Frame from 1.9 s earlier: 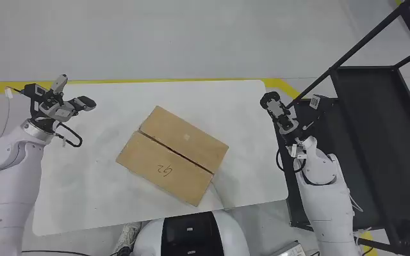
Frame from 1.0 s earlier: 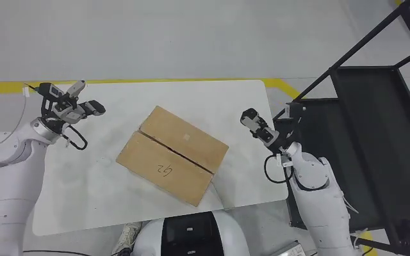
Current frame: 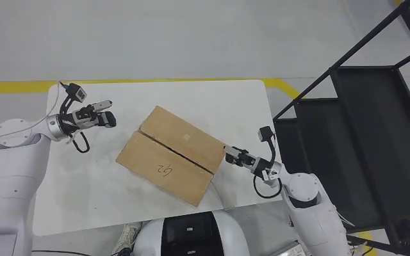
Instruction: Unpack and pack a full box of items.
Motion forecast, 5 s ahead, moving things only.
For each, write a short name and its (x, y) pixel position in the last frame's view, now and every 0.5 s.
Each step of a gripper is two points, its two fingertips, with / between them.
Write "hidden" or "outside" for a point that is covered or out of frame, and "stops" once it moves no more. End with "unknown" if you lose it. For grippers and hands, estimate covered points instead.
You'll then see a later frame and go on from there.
brown cardboard box: (173, 156) (166, 153) (159, 150) (158, 151) (157, 152) (157, 152) (152, 145) (153, 139) stops
robot's left gripper: (118, 118)/(109, 102) (112, 121)/(106, 106) (109, 125)/(103, 109) (111, 128)/(105, 112) (109, 128)/(102, 112) (109, 128)/(102, 112) (107, 129)/(99, 112) (106, 130)/(97, 114) (106, 131)/(98, 116) (105, 130)/(95, 115) (107, 133)/(102, 118)
robot's right gripper: (224, 147)/(227, 153) (219, 147)/(223, 156) (213, 117)/(214, 131) (212, 138)/(216, 149) (203, 138)/(206, 152) (200, 139)/(203, 154) (202, 102)/(196, 125) (193, 83)/(203, 102) (191, 94)/(206, 107) (191, 94)/(206, 107) (182, 98)/(199, 113)

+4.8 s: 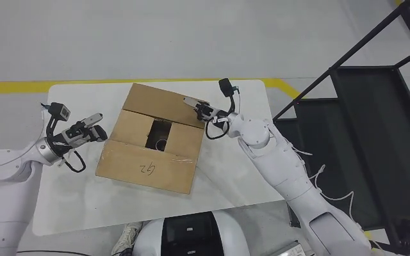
brown cardboard box: (152, 140) (153, 139) (153, 139) (153, 139) (160, 138) (174, 136) (181, 135) (180, 138) (175, 147) (173, 153) (174, 153)
dark metal cylinder: (161, 146) (161, 146) (161, 146) (162, 146) (167, 145) (178, 143) (183, 142) hidden (181, 152) stops
spray can with red cap: hidden hidden hidden hidden hidden hidden hidden (161, 162) (159, 166) (157, 169) (157, 170)
robot's left gripper: (108, 130)/(100, 115) (100, 136)/(94, 121) (103, 166)/(88, 162) (110, 195)/(109, 191) (120, 184)/(120, 177) (136, 175)/(137, 168) (126, 160)/(118, 148) (111, 148)/(90, 138) (103, 143)/(75, 134) (88, 135)/(41, 129) (105, 168)/(89, 158)
robot's right gripper: (184, 99)/(200, 112) (179, 99)/(197, 113) (176, 127)/(185, 131) (174, 130)/(183, 136) (182, 124)/(188, 131) (192, 120)/(199, 130) (181, 141)/(194, 146) (163, 174)/(175, 167) (138, 200)/(155, 185) (133, 202)/(155, 188) (134, 194)/(155, 182)

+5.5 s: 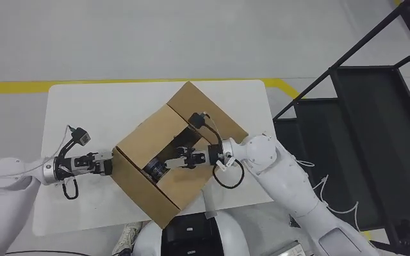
brown cardboard box: (176, 153) (178, 155) (173, 161) (169, 158) (161, 151) (152, 144) (152, 143) (159, 146) stops
dark metal cylinder: (181, 152) (185, 154) (187, 154) (183, 151) (174, 144) (165, 136) (164, 136) (167, 138) stops
spray can with red cap: (157, 170) (160, 169) (162, 167) (160, 166) (156, 163) (151, 161) (152, 161) (160, 165) stops
robot's left gripper: (115, 166)/(111, 154) (119, 157)/(109, 142) (101, 139)/(81, 125) (103, 130)/(85, 115) (98, 131)/(80, 114) (96, 135)/(80, 119) (107, 144)/(95, 128) (120, 158)/(113, 144) (93, 138)/(67, 124) (92, 129)/(62, 115) (90, 126)/(60, 111)
robot's right gripper: (166, 165)/(176, 157) (194, 164)/(203, 165) (212, 171)/(222, 173) (215, 155)/(224, 167) (204, 128)/(214, 140) (190, 110)/(203, 124) (194, 104)/(206, 115) (198, 124)/(209, 127) (157, 143)/(177, 141) (143, 148)/(165, 147) (136, 161)/(159, 163)

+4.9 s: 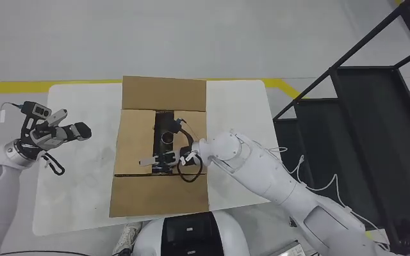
brown cardboard box: (161, 147) (156, 146) (152, 145) (148, 144) (147, 144) (146, 144) (146, 144) (146, 144) (147, 144) (154, 146) (162, 152)
robot's left gripper: (92, 126)/(62, 111) (86, 126)/(55, 111) (73, 117)/(28, 103) (57, 108)/outside (73, 111)/(19, 95) (57, 113)/outside (48, 118)/outside (77, 113)/(37, 92) (84, 120)/(55, 98) (109, 133)/(101, 114) (115, 145)/(108, 129)
robot's right gripper: (139, 162)/(162, 163) (123, 156)/(147, 160) (95, 157)/(115, 157) (70, 162)/(101, 160) (96, 153)/(120, 153) (82, 158)/(100, 157) (64, 159)/(96, 156) (76, 153)/(103, 152) (124, 120)/(132, 124) (179, 119)/(173, 119) (186, 123)/(182, 126)

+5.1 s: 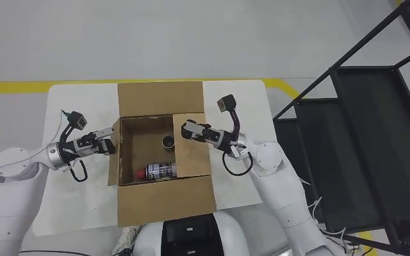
brown cardboard box: (163, 154) (170, 153) (168, 153) (165, 152) (165, 152) (166, 152) (166, 152) (167, 151) (170, 150) stops
dark metal cylinder: (168, 143) (176, 142) stops
spray can with red cap: (161, 171) (168, 170) (168, 170) (168, 170) (168, 170) (169, 170) (170, 170) (171, 169) stops
robot's left gripper: (117, 144)/(112, 129) (125, 141)/(120, 125) (125, 131)/(120, 127) (167, 130)/(178, 123) (168, 132)/(179, 123) (186, 138)/(198, 128) (203, 139)/(209, 129) (218, 142)/(223, 131) (196, 143)/(199, 138) (153, 148)/(147, 142) (134, 151)/(120, 143)
robot's right gripper: (186, 125)/(183, 127) (194, 127)/(191, 130) (200, 137)/(197, 141) (224, 136)/(214, 145) (212, 143)/(208, 151) (192, 171)/(195, 172) (197, 185)/(197, 182) (215, 178)/(210, 177) (225, 158)/(221, 163) (231, 132)/(231, 149) (225, 121)/(229, 138)

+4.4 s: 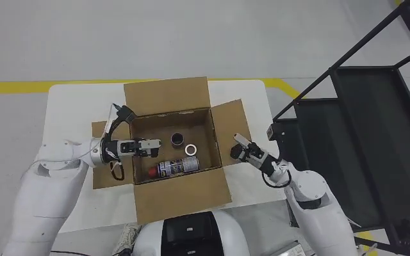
robot's left gripper: (161, 147)/(158, 143) (135, 150)/(122, 142) (133, 152)/(119, 144) (133, 152)/(119, 144) (113, 143)/(87, 139) (102, 146)/(64, 141) stops
robot's right gripper: (235, 135)/(232, 149) (226, 122)/(230, 141) (189, 129)/(205, 132) (158, 143)/(189, 136) (159, 143)/(189, 136) (159, 143)/(189, 136) (159, 141)/(191, 133) (157, 141)/(190, 134) (158, 143)/(191, 137) (166, 137)/(179, 136) (160, 136)/(174, 134)

